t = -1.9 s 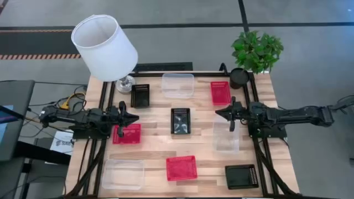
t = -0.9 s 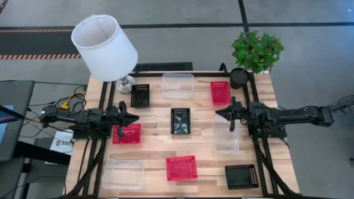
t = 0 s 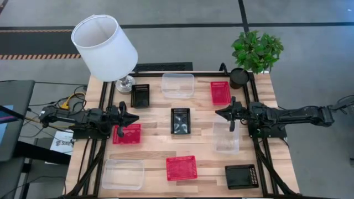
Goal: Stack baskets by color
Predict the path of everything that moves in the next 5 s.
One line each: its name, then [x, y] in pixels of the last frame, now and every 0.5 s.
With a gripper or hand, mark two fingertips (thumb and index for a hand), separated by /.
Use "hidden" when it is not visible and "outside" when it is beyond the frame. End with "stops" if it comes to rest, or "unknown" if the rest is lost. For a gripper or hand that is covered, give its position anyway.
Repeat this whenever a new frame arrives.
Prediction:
clear plastic container: [226, 134] [226, 134] [226, 134] [226, 134] [226, 133] [225, 131] [224, 130] [208, 111] [192, 92] [182, 81] [183, 82]
robot's left gripper: [139, 118]/[139, 119] [138, 113]/[138, 113] [135, 108]/[135, 108] [140, 101]/[141, 104] [146, 101]/[148, 110] [146, 103]/[148, 111] [147, 105]/[148, 108] [147, 111]/[147, 111] [146, 105]/[146, 105] [147, 104]/[147, 104] [151, 109]/[151, 109]
robot's right gripper: [215, 112]/[215, 111] [215, 112]/[215, 110] [212, 110]/[212, 109] [227, 120]/[228, 120] [236, 131]/[245, 129] [231, 134]/[240, 133] [235, 122]/[235, 122] [209, 89]/[209, 89] [185, 66]/[185, 66] [182, 69]/[182, 69] [183, 70]/[183, 70]

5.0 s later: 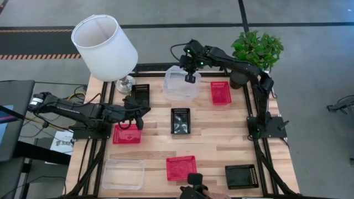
human hand: [200, 196]/[203, 190] [203, 196]/[207, 188] outside outside outside [208, 197]/[212, 189] [208, 197]/[212, 191] [210, 197]/[215, 192] outside outside outside
robot's left gripper: [151, 109]/[151, 109] [150, 107]/[150, 107] [149, 107]/[150, 107] [146, 101]/[149, 104] [146, 101]/[150, 106] [148, 104]/[150, 109] stops
robot's right gripper: [183, 70]/[183, 70] [185, 74]/[185, 70] [191, 76]/[193, 71] [191, 80]/[193, 75] [186, 80]/[189, 72] [186, 79]/[188, 70] [188, 73]/[188, 73] [190, 72]/[190, 72] [190, 75]/[190, 75] [190, 77]/[191, 76] [191, 77]/[193, 73]

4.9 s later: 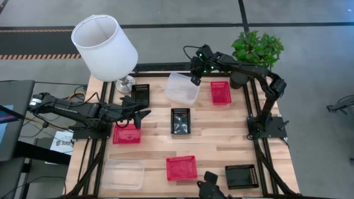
clear plastic container: [183, 88] [183, 88] [180, 86] [179, 84] [179, 83] stops
clear plastic container: [183, 89] [183, 89] [180, 87] [179, 85] stops
robot's left gripper: [148, 106]/[151, 111] [148, 108]/[150, 112] [148, 107]/[150, 112] [148, 107]/[150, 112] [147, 107]/[150, 112] [147, 107]/[150, 112] [148, 116]/[149, 122] [137, 141]/[135, 146] [132, 161]/[131, 166] stops
robot's right gripper: [189, 75]/[191, 72] [200, 102]/[200, 102] [195, 95]/[195, 95] [191, 105]/[191, 105] [187, 95]/[187, 95] [188, 86]/[188, 86] [188, 106]/[188, 106] [197, 132]/[197, 132] [212, 138]/[212, 135] [214, 141]/[216, 137] [211, 137]/[213, 133]

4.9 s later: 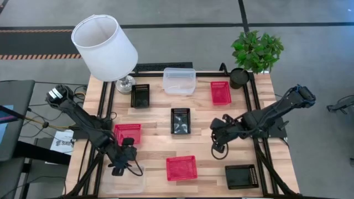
clear plastic container: [124, 179] [126, 178] [132, 163] [147, 128] [161, 93] [162, 80] [165, 76] [167, 73] [174, 73] [181, 75] [183, 71]
robot's left gripper: [134, 160]/[132, 166] [134, 163]/[133, 168] [140, 162]/[140, 162] [156, 128]/[156, 128] [154, 82]/[154, 82] [153, 69]/[153, 69] [150, 65]/[150, 65] [153, 65]/[153, 65] [157, 70]/[164, 75] [150, 77]/[155, 86] [143, 83]/[148, 92]
robot's right gripper: [211, 137]/[213, 133] [210, 137]/[211, 133] [210, 136]/[212, 132] [208, 133]/[209, 129] [200, 112]/[202, 110] [177, 90]/[179, 89] [176, 76]/[182, 73] [175, 70]/[179, 67] [182, 68]/[182, 68] [191, 61]/[191, 61] [179, 60]/[179, 60]

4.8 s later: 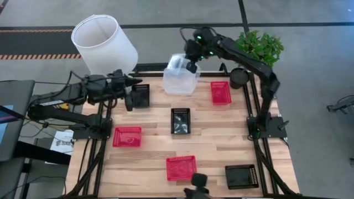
clear plastic container: [183, 71] [183, 72] [183, 73] [183, 74] [182, 76] [184, 78] [183, 81] stops
robot's left gripper: [143, 80]/[147, 90] [145, 86]/[150, 96] [148, 90]/[153, 98] [149, 89]/[153, 98] [149, 88]/[153, 97] [149, 88]/[153, 97] [149, 89]/[153, 97] [147, 89]/[152, 98] [146, 106]/[147, 116] [143, 111]/[144, 121] [144, 118]/[146, 127]
robot's right gripper: [183, 58]/[183, 58] [179, 63]/[179, 63] [179, 63]/[179, 63] [179, 62]/[179, 62] [178, 63]/[178, 63] [180, 64]/[180, 64] [180, 67]/[181, 62] [192, 76]/[193, 72] [205, 104]/[206, 100] [217, 109]/[219, 103] [216, 108]/[218, 100]

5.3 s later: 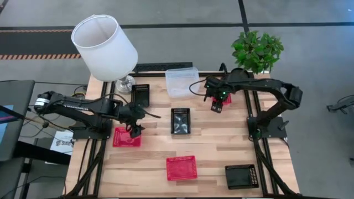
red plastic basket: [127, 137] [127, 137] [127, 137] [132, 136] [148, 109] [162, 86] [167, 81] [169, 80] [187, 86] [215, 91] [220, 88]
robot's left gripper: [142, 119]/[145, 129] [134, 122]/[134, 132] [134, 123]/[135, 133] [135, 132]/[135, 133] [147, 104]/[147, 104] [155, 76]/[155, 76] [160, 75]/[160, 75] [161, 74]/[161, 74] [165, 78]/[171, 83] [160, 78]/[166, 88] [161, 79]/[167, 89]
robot's right gripper: [216, 106]/[218, 99] [212, 110]/[216, 103] [209, 117]/[212, 109] [209, 121]/[213, 113] [201, 105]/[207, 101] [183, 92]/[190, 88] [175, 83]/[184, 78] [178, 82]/[179, 82] [191, 85]/[192, 85] [224, 90]/[224, 90] [228, 85]/[228, 85]

